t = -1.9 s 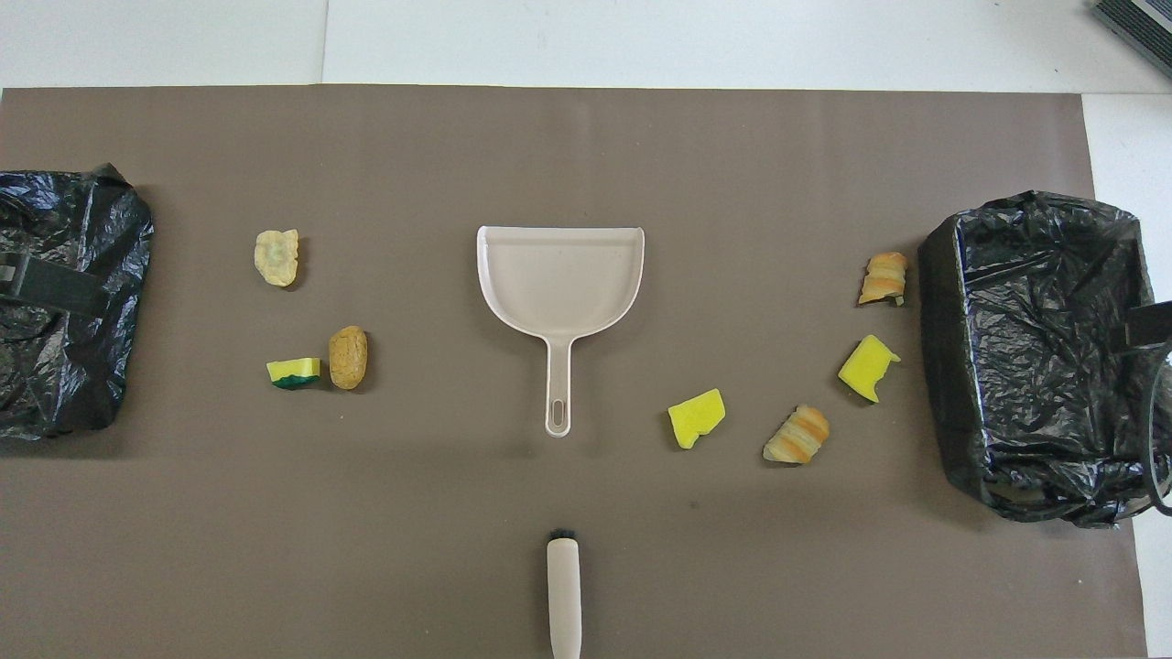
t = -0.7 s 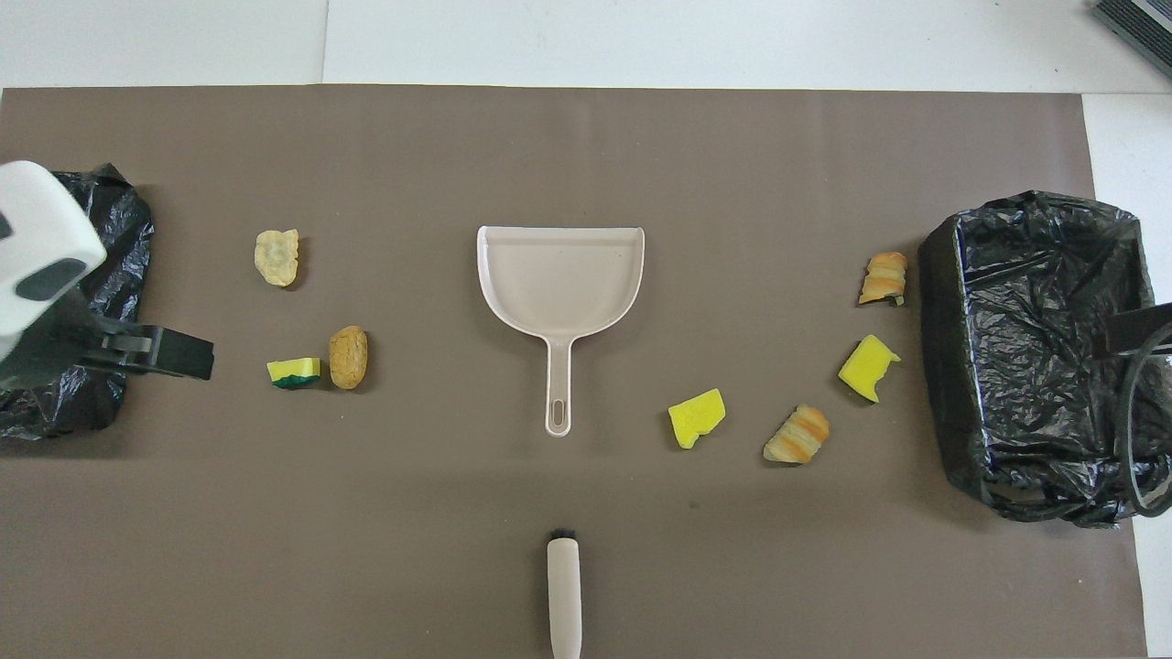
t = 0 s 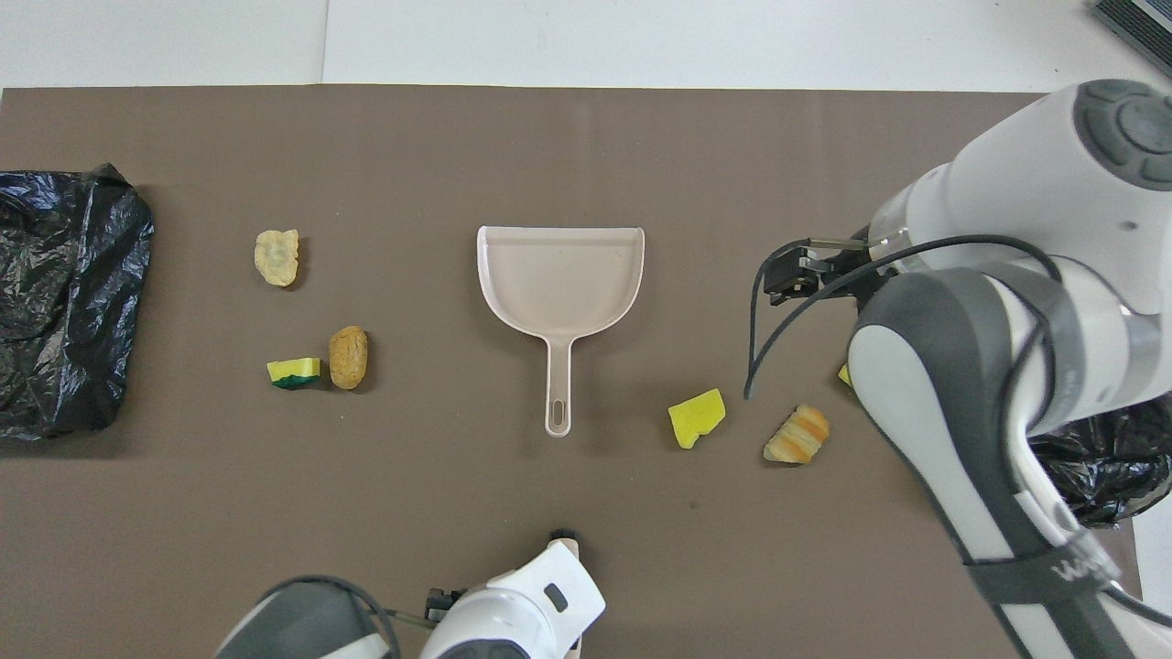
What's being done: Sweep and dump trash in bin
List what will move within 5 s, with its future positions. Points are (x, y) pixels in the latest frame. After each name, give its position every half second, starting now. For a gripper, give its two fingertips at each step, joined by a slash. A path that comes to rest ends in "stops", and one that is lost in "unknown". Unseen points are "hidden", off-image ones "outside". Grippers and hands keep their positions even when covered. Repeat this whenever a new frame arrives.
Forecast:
beige dustpan: (560, 297) (560, 297) (560, 297) (561, 297) (563, 297) (575, 289) (635, 246) (645, 274) (611, 310) (560, 349) (535, 364)
beige hand brush: (564, 613) (564, 613) (564, 613) (563, 613) (557, 613) (534, 592) (381, 426) (261, 275) (213, 227) (216, 270) (224, 349)
pale croissant piece: (276, 256) (276, 256) (276, 256) (276, 256) (276, 256) (276, 256) (276, 256) (276, 256) (276, 256) (285, 280) (306, 338)
robot's left gripper: (549, 610)/(469, 599) outside outside outside outside (536, 626)/(516, 630) (395, 466)/(375, 469) (244, 307)/(224, 303) (180, 261)/(164, 250) (182, 302)/(173, 287) (191, 395)/(180, 383)
robot's right gripper: (852, 303)/(772, 292) (697, 337)/(624, 324) (608, 378)/(538, 369) (588, 382)/(519, 375) (579, 379)/(539, 375) (606, 365)/(583, 365) (714, 310)/(690, 319) (761, 299)/(750, 321) (710, 310)/(707, 335) (657, 342)/(655, 367) (631, 352)/(628, 375)

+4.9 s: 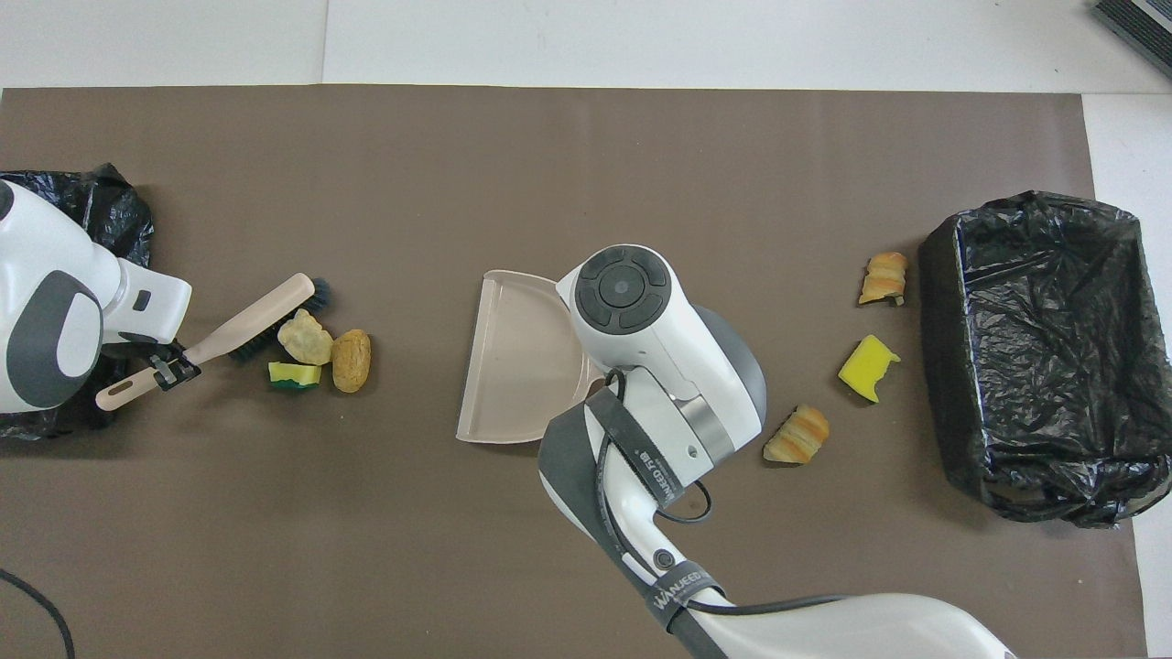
beige dustpan: (538, 362) (524, 367) (522, 368) (522, 368) (522, 368) (526, 364) (550, 341) (644, 307) (806, 282) (938, 286) (1091, 327)
beige hand brush: (225, 335) (220, 391) (237, 404) (434, 431) (462, 418) (420, 477) (433, 534) (515, 585) (560, 609) stops
pale croissant piece: (306, 337) (306, 342) (306, 342) (487, 375) (524, 377) (525, 373) (547, 352) (639, 322) (806, 302) (934, 306) (1064, 334)
brown oval bread piece: (352, 361) (352, 359) (352, 359) (517, 385) (549, 390) (551, 386) (573, 366) (670, 338) (837, 321) (962, 329) (1116, 361)
yellow and green sponge piece: (295, 375) (298, 377) (299, 377) (481, 419) (513, 417) (501, 414) (515, 393) (601, 359) (762, 335) (887, 335) (1031, 376)
robot's left gripper: (188, 373)/(179, 359) (202, 441)/(185, 435) (308, 451)/(289, 450) (454, 474)/(437, 470) (473, 459)/(453, 459) (418, 510)/(397, 514) (447, 594)/(425, 597) outside outside outside outside
robot's right gripper: (637, 355)/(634, 378) (621, 357)/(618, 380) (620, 358)/(617, 381) (621, 358)/(618, 381) (621, 358)/(618, 381) (622, 356)/(619, 379) (650, 329)/(646, 353) (756, 307)/(753, 333) (964, 285)/(963, 313) outside outside

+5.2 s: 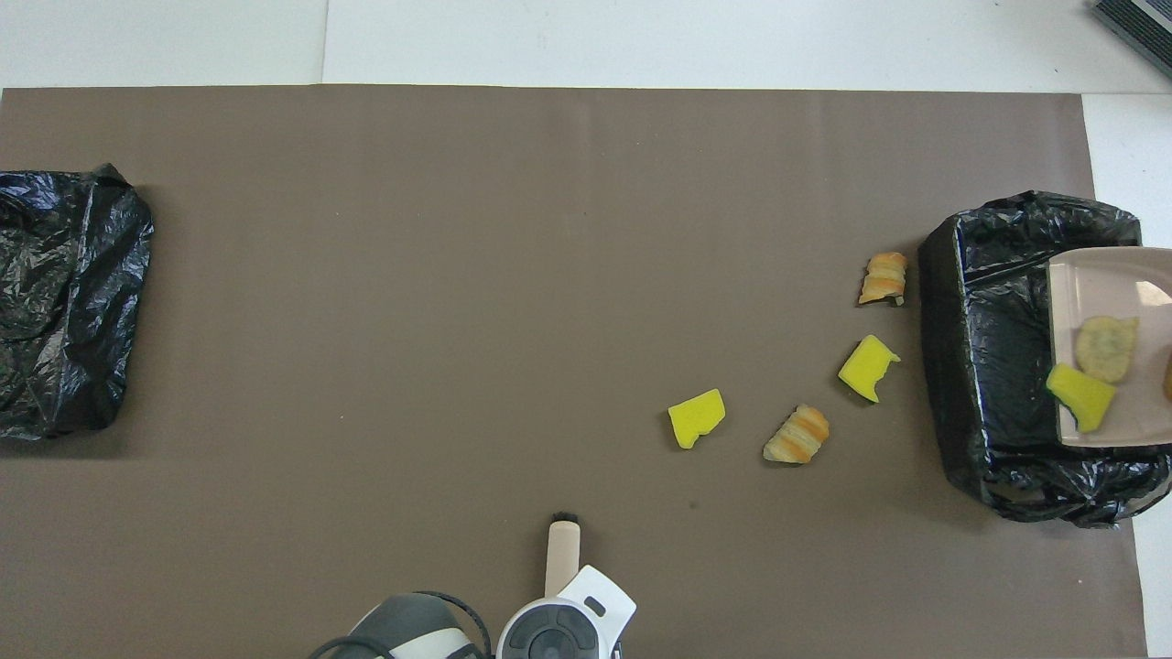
beige dustpan: (1143, 346) (1117, 355) (1136, 322) (1135, 268) (1015, 204) (781, 205) (603, 245) (532, 276) stops
pale croissant piece: (1106, 346) (1011, 388) (1004, 377) (1002, 372) (1002, 372) hidden (1002, 372) stops
brown oval bread piece: (1170, 375) (999, 364) hidden hidden hidden hidden hidden hidden hidden hidden hidden
yellow and green sponge piece: (1080, 395) (1004, 430) (1003, 430) (1003, 430) (1003, 430) hidden (1003, 430) stops
robot's left gripper: (590, 655)/outside (513, 468)/(432, 469) (263, 309)/(166, 303) (146, 285)/(32, 273) (133, 320)/(17, 308) (129, 334)/(13, 322) (128, 335)/(12, 324) (127, 335)/(11, 324) (112, 333)/outside (112, 333)/outside (102, 332)/outside
robot's right gripper: outside outside outside outside (1098, 268)/(1067, 287) (804, 307)/(776, 311) (592, 337)/(567, 337) (541, 362)/(518, 363) (549, 363)/(515, 363) (578, 382)/(503, 379) (583, 555)/(505, 544)

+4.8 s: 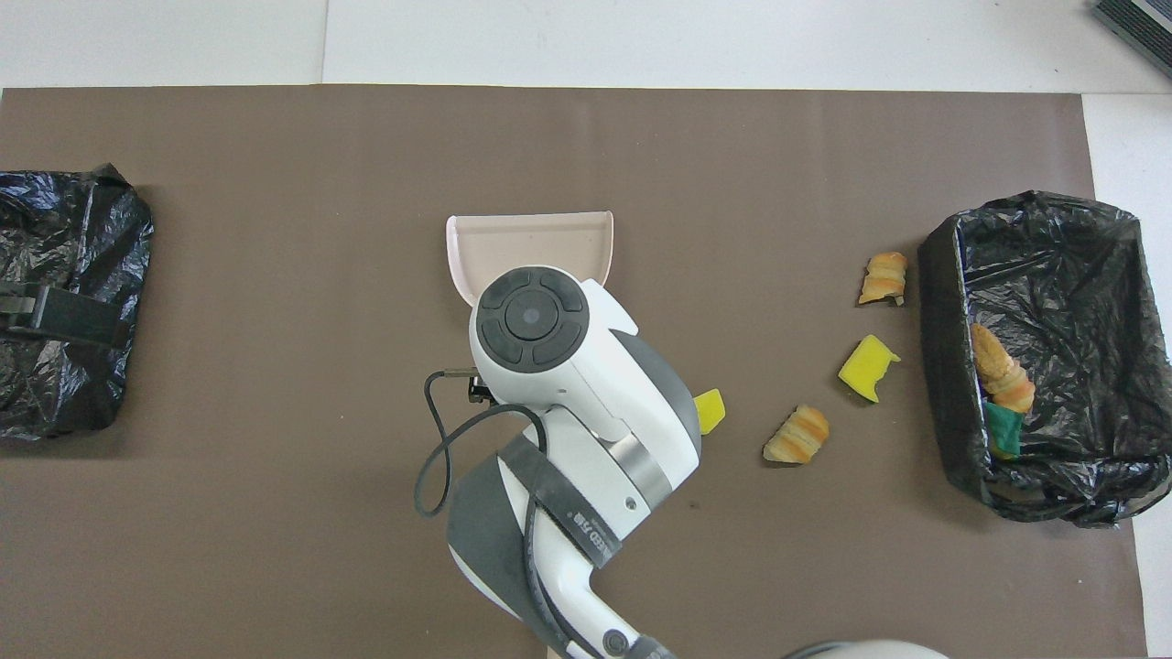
beige dustpan: (531, 282) (531, 282) (531, 282) (531, 282) (531, 282) (531, 282) (521, 275) (507, 272) (466, 305) (514, 376) (523, 414)
beige hand brush: hidden hidden hidden (566, 608) (566, 608) (575, 597) (680, 535) (788, 469) (895, 383) (919, 345) (891, 352)
robot's left gripper: (108, 333)/outside (138, 313)/(23, 302) (389, 278)/(299, 269) (540, 322)/(468, 317) (556, 343)/(489, 340) (547, 342)/(506, 341) (538, 348)/(514, 347) (459, 340)/(438, 330) (376, 341)/(366, 320) (429, 401)/(425, 378) (434, 434)/(432, 411)
robot's right gripper: (583, 475)/(505, 467) (594, 629)/(521, 612) outside outside outside outside (669, 642)/(647, 638) (821, 530)/(799, 530) (931, 456)/(908, 459) (941, 413)/(918, 416) (912, 410)/(891, 413)

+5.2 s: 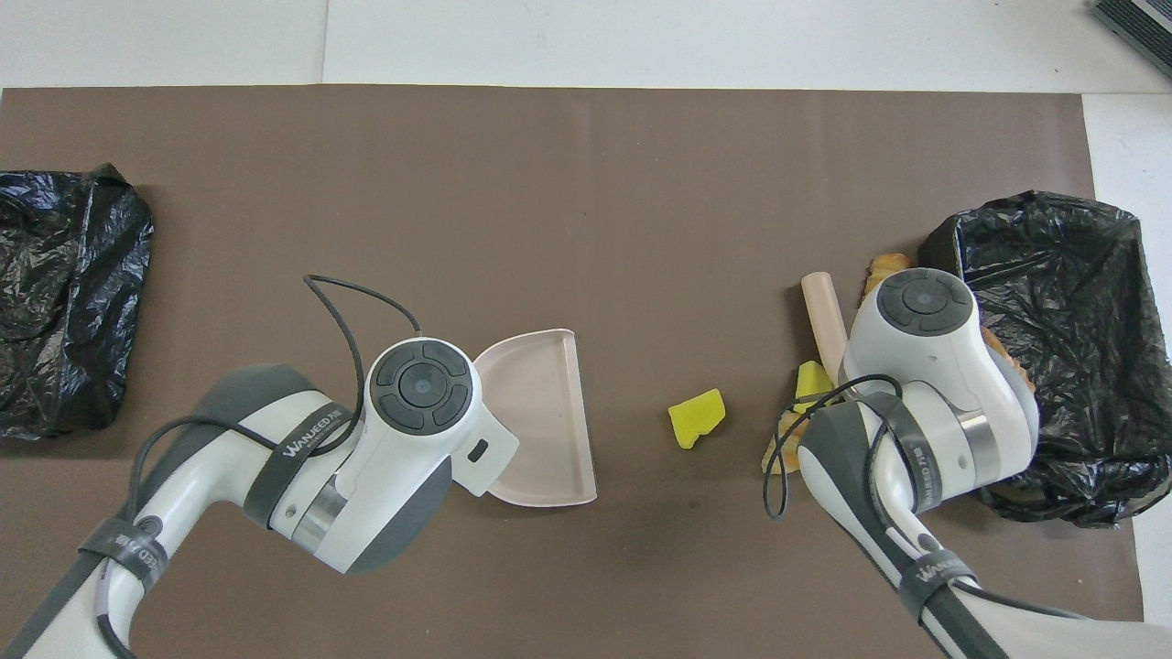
beige hand brush: (842, 368) (842, 355) (911, 348) (930, 337) (883, 351) (816, 371) (825, 407) (878, 474) (808, 472) (740, 447) (676, 423)
yellow sponge piece: (696, 417) (696, 417) (696, 417) (696, 417) (696, 417) (696, 417) (696, 417) (696, 417) (696, 417) (652, 403) (608, 412)
notched yellow sponge piece: (815, 388) (778, 403) (778, 403) (778, 403) (778, 403) (765, 406) (745, 410) (745, 408) (745, 408) (692, 382) (621, 369)
striped croissant piece: (789, 441) (776, 463) (776, 463) (776, 463) (776, 463) (776, 463) (776, 463) (776, 463) (775, 463) (698, 442) (676, 433)
golden croissant piece: (885, 278) hidden (885, 278) (885, 278) (851, 287) (769, 312) (720, 331) (720, 331) (720, 331) (720, 330) (707, 324)
robot's right gripper: (866, 425)/(846, 428) (868, 417)/(847, 420) (935, 412)/(913, 415) (955, 404)/(932, 406) (907, 410)/(886, 411) (811, 446)/(791, 449) (900, 459)/(876, 462) (897, 552)/(874, 550) (822, 546)/(801, 544) (747, 517)/(728, 515) (665, 491)/(647, 489)

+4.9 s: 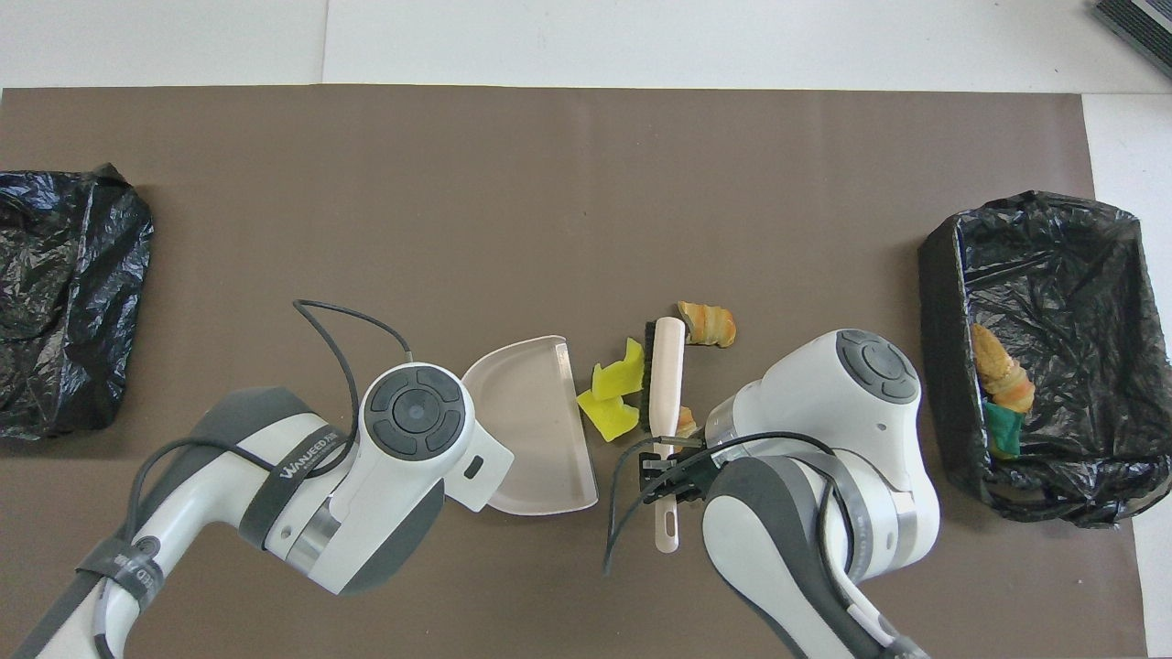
beige dustpan: (516, 430) (516, 430) (514, 429) (514, 428) (515, 427) (515, 416) (513, 410) (509, 408) (510, 410) (499, 412) (482, 401)
beige hand brush: (667, 423) (758, 421) (703, 448) (629, 459) (592, 464) (745, 410) (807, 358) (713, 387) (589, 451) (593, 451) (674, 430)
yellow sponge piece: (608, 412) (608, 412) (593, 406) (549, 400) (510, 385) (499, 372) (495, 368) (491, 366) (478, 389) (473, 393) (452, 384)
notched yellow sponge piece: (621, 370) (621, 364) (615, 365) (585, 365) (561, 361) (555, 354) (551, 351) (548, 348) (508, 368) (499, 367) (482, 359)
striped croissant piece: (676, 432) (676, 437) (649, 435) (601, 433) (542, 449) (534, 437) (533, 428) (529, 427) (519, 441) (507, 442) (472, 430)
golden croissant piece: (707, 324) (707, 324) (707, 324) (707, 324) (707, 324) (707, 324) (707, 324) (648, 338) (543, 395) (536, 393) (516, 388)
robot's left gripper: (427, 457)/(423, 433) (427, 457)/(423, 433) (423, 455)/(419, 431) (426, 456)/(422, 433) (428, 453)/(424, 430) (431, 450)/(424, 427) (430, 447)/(422, 425) (427, 445)/(419, 424) (425, 445)/(419, 423) (417, 431)/(415, 408) (374, 393)/(377, 371)
robot's right gripper: (666, 495)/(647, 493) (767, 493)/(746, 493) (755, 541)/(735, 542) (637, 533)/(618, 533) (576, 539)/(555, 538) (764, 492)/(743, 495) (834, 397)/(814, 405) (737, 437)/(719, 444) (621, 526)/(603, 532) (615, 528)/(595, 532) (694, 514)/(672, 515)

